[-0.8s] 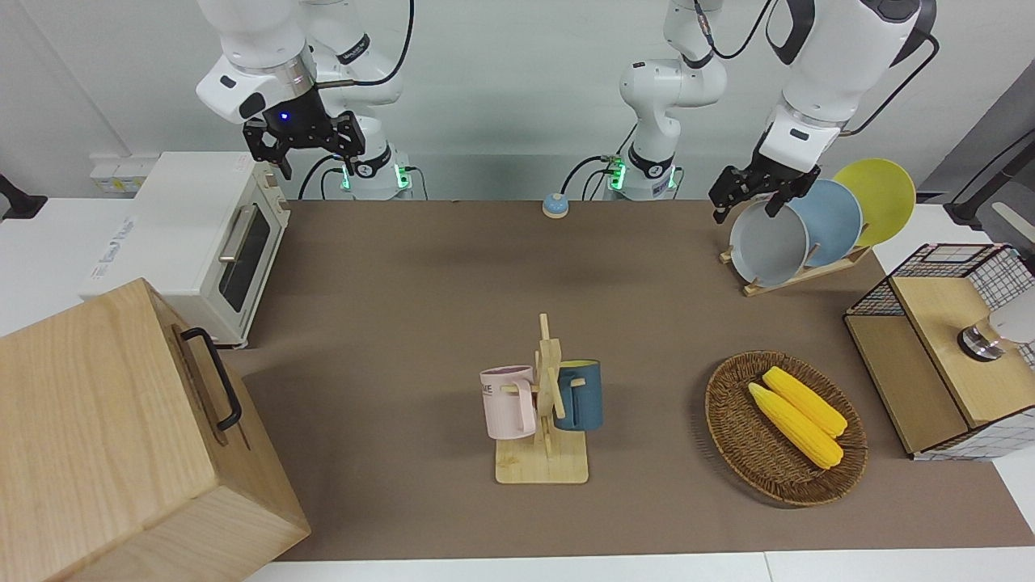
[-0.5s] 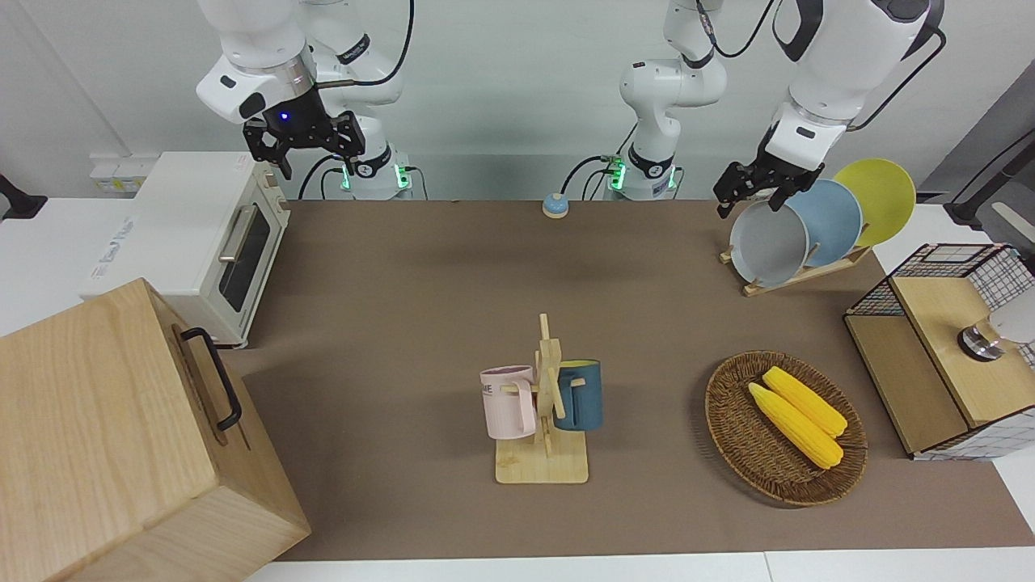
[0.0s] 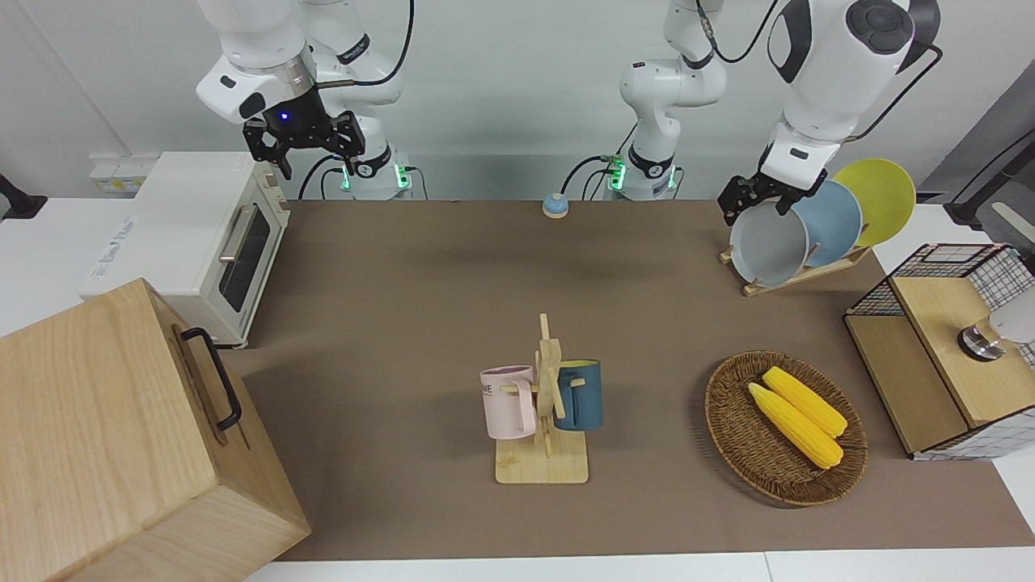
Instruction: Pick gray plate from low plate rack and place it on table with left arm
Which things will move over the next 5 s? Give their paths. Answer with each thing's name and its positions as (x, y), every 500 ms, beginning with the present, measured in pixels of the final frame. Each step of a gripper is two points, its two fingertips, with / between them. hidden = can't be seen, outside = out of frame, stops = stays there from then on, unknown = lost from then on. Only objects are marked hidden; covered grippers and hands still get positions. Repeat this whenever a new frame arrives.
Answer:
gray plate: (768, 244) (768, 244) (768, 244) (769, 244) (771, 243) (770, 232) (727, 239) (682, 257) (656, 264) (645, 275) (642, 279)
right gripper: (729, 225)/(781, 215) (741, 228)/(784, 221) (754, 231)/(788, 228) (763, 233)/(785, 231) (773, 233)/(783, 231) (767, 221)/(775, 224) (738, 214)/(746, 224) (699, 225)/(707, 238) (672, 232)/(680, 246) (661, 243)/(667, 252) (659, 247)/(663, 256)

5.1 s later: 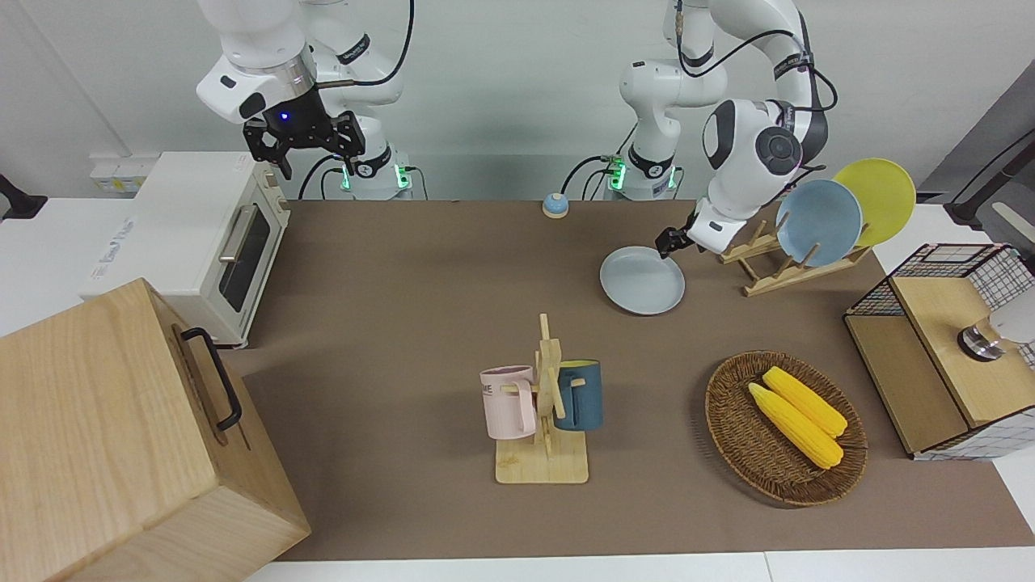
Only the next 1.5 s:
right gripper: (658, 247)/(663, 257) (681, 238)/(702, 241) (703, 228)/(742, 225) (721, 220)/(773, 212)

